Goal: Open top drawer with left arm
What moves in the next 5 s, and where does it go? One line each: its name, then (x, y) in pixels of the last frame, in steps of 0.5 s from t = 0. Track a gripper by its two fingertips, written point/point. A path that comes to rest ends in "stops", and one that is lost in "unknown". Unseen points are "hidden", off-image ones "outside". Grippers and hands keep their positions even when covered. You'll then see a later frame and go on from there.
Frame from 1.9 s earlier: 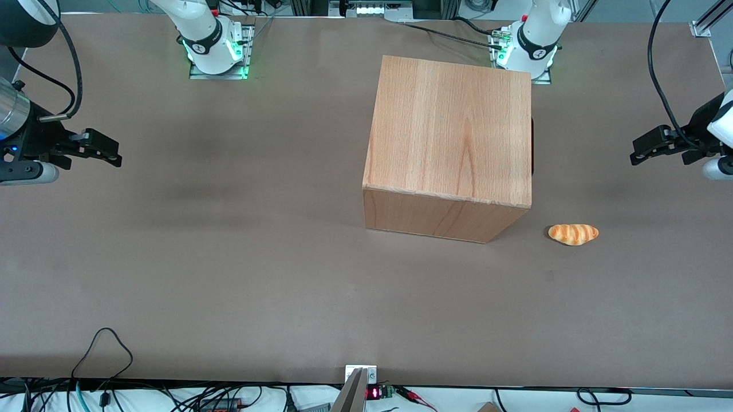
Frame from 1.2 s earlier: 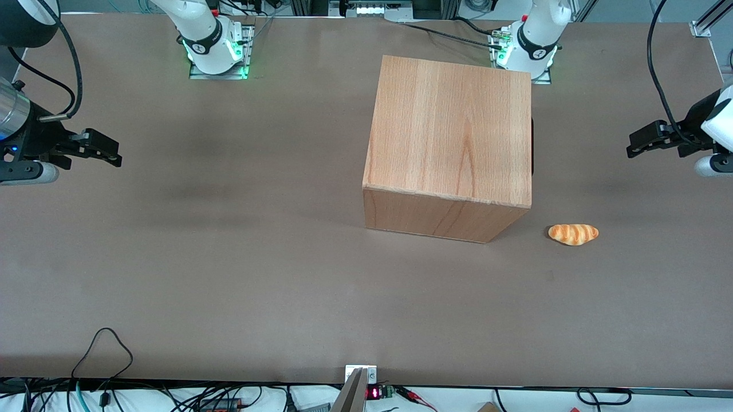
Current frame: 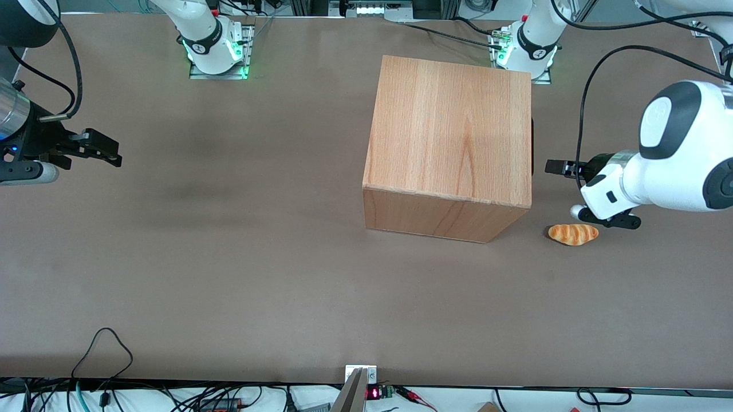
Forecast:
wooden top drawer with black handle: (465, 151) (465, 151) (465, 151) (465, 151) (465, 151) (466, 151) (466, 151) (469, 151) (481, 152) (501, 154) (522, 156)
gripper: (548, 167)/(584, 173) (554, 158)/(584, 170) (547, 153)/(573, 165) (538, 149)/(561, 161) (533, 149)/(556, 162) (530, 154)/(552, 167) (527, 158)/(549, 170) (527, 164)/(550, 176) (537, 168)/(559, 180) (560, 172)/(583, 182) (584, 176)/(609, 184)

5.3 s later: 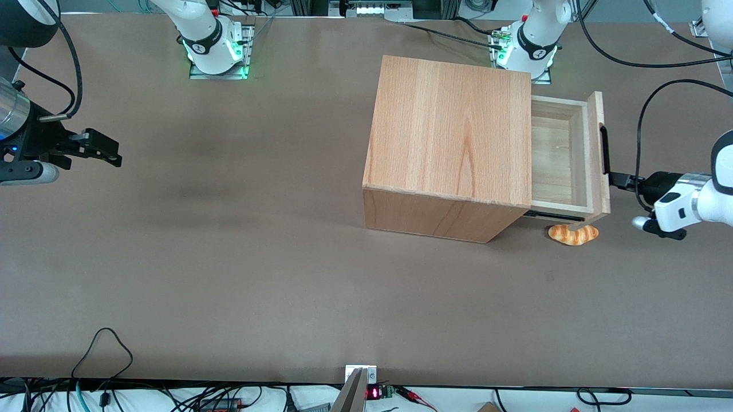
wooden top drawer with black handle: (535, 157) (547, 158) (558, 159) (566, 160) (571, 160) stops
gripper: (595, 177)/(621, 185) (609, 178)/(635, 185) (620, 179)/(646, 185) (628, 179)/(653, 187) (633, 180)/(658, 189) (637, 182)/(663, 192) (637, 182)/(663, 192) (638, 182)/(664, 191) (641, 173)/(666, 183) (643, 168)/(665, 178) (680, 162)/(708, 175)

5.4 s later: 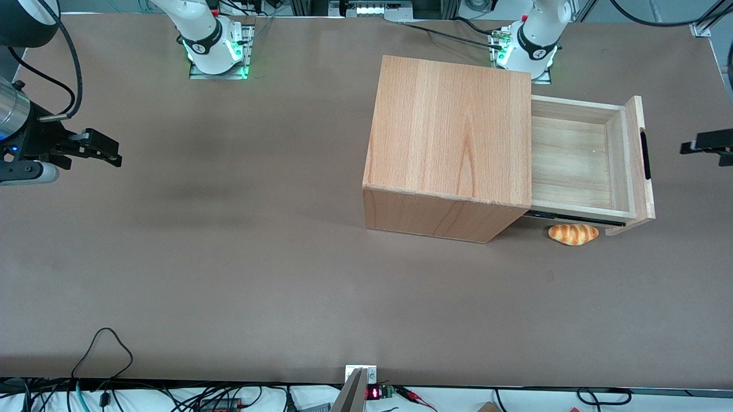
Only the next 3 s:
gripper: (683, 150)/(719, 162) (645, 137)/(687, 144) (632, 133)/(677, 138) (621, 123)/(665, 125) (629, 133)/(674, 135) (625, 131)/(669, 133) unknown

